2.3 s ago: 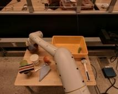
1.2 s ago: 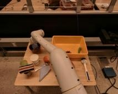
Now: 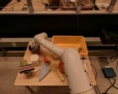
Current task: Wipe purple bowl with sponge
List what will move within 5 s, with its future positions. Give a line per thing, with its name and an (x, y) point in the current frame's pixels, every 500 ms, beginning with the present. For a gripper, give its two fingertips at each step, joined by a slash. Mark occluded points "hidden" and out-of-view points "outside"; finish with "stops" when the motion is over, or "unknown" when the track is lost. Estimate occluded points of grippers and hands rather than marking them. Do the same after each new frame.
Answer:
blue-gray sponge: (35, 49) (33, 48) (32, 47) (34, 49) (36, 48) (34, 47) (33, 48) (34, 50) (33, 48) (33, 48) (35, 49)
robot's right gripper: (33, 46)/(32, 47) (33, 43)/(32, 44) (29, 44)/(28, 45) (31, 47)/(30, 47) (34, 46)/(34, 46) (30, 44)/(30, 44) (29, 46)/(29, 46) (33, 48)/(33, 48) (33, 44)/(32, 44) (29, 46)/(28, 46) (33, 48)/(32, 48)

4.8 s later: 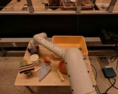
blue-gray sponge: (33, 50) (37, 49) (36, 49) (35, 49) (36, 49) (35, 48) (32, 48) (35, 49) (36, 49) (35, 49) (35, 49)
dark purple bowl: (33, 50) (36, 49) stops
robot's right gripper: (30, 48)/(30, 48) (34, 46)/(34, 46) (30, 44)/(30, 44) (29, 47)/(28, 47) (33, 47)/(32, 47) (32, 45)/(32, 45) (29, 45)/(29, 45) (32, 47)/(31, 47) (34, 45)/(34, 46) (31, 44)/(31, 44) (30, 47)/(30, 47)

